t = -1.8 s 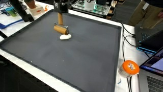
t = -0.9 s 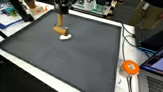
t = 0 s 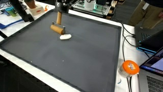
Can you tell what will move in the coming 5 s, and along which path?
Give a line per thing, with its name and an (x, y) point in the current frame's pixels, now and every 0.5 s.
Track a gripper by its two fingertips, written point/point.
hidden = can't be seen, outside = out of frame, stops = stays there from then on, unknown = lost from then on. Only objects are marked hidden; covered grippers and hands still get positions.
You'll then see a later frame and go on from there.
wooden hand roller: (58, 26) (63, 27) (67, 28) (67, 28) (65, 27) (64, 25) (63, 24) (64, 22) (71, 14) (65, 16) (61, 21)
gripper: (58, 9)/(63, 11) (63, 11)/(67, 13) (68, 14)/(72, 15) (67, 13)/(72, 15) (65, 11)/(70, 12) (66, 11)/(70, 12) (66, 12)/(71, 13) (62, 5)/(68, 8) outside outside (52, 7)/(54, 10)

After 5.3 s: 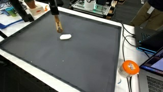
wooden hand roller: (58, 24) (61, 25) (64, 28) (66, 32) (67, 33) (70, 33) (72, 34) (73, 34) (68, 33) (60, 32) (52, 24)
gripper: (53, 8)/(54, 11) (58, 9)/(58, 12) (61, 11)/(59, 14) (64, 17)/(62, 20) (65, 18)/(64, 22) (67, 19)/(67, 22) (72, 20)/(72, 24) (69, 19)/(69, 23) (65, 18)/(66, 22) (59, 19)/(59, 24) (52, 16)/(52, 20)

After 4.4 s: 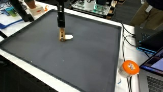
wooden hand roller: (62, 34) (53, 25) (45, 17) (53, 14) (59, 16) (54, 21) (54, 25) (56, 29) (58, 36) (61, 36) (61, 36)
gripper: (61, 19)/(61, 23) (54, 19)/(54, 24) outside outside outside (40, 3)/(47, 6) (41, 5)/(48, 7) (45, 12)/(52, 14) (46, 21)/(53, 23) (50, 23)/(57, 26) (50, 23)/(57, 26)

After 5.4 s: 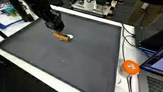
wooden hand roller: (61, 36) (61, 37) (58, 37) (54, 32) (56, 29) (59, 27) (58, 29) (58, 30) (57, 31) (56, 33) (58, 30)
gripper: (50, 24)/(57, 27) (50, 26)/(57, 29) (47, 25)/(54, 28) (41, 17)/(47, 20) (42, 12)/(48, 15) (48, 12)/(53, 14) (50, 10)/(55, 13) (48, 13)/(53, 16) (47, 15)/(51, 18) (46, 17)/(51, 19) (50, 14)/(54, 16)

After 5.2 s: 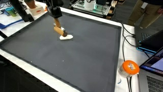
wooden hand roller: (60, 28) (60, 26) (61, 25) (62, 23) (61, 23) (60, 20) (60, 15) (62, 16) (61, 18) stops
gripper: (52, 12)/(55, 14) (54, 10)/(57, 11) (55, 7)/(59, 9) (56, 5)/(60, 6) (55, 6)/(60, 7) (54, 3)/(59, 4) outside outside outside/(62, 1) outside (60, 1)/(64, 1)

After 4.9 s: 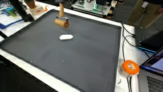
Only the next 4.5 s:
wooden hand roller: (62, 18) (61, 19) (63, 20) (63, 21) (64, 22) (64, 23) (64, 23) (64, 23) (66, 25) (68, 26)
gripper: (60, 1)/(64, 1) (60, 3)/(64, 3) (63, 4)/(67, 4) (68, 5)/(73, 5) (70, 6)/(75, 6) (64, 6)/(68, 7) (64, 5)/(69, 6) (65, 7)/(70, 8) (66, 9)/(71, 10) (69, 11)/(74, 13)

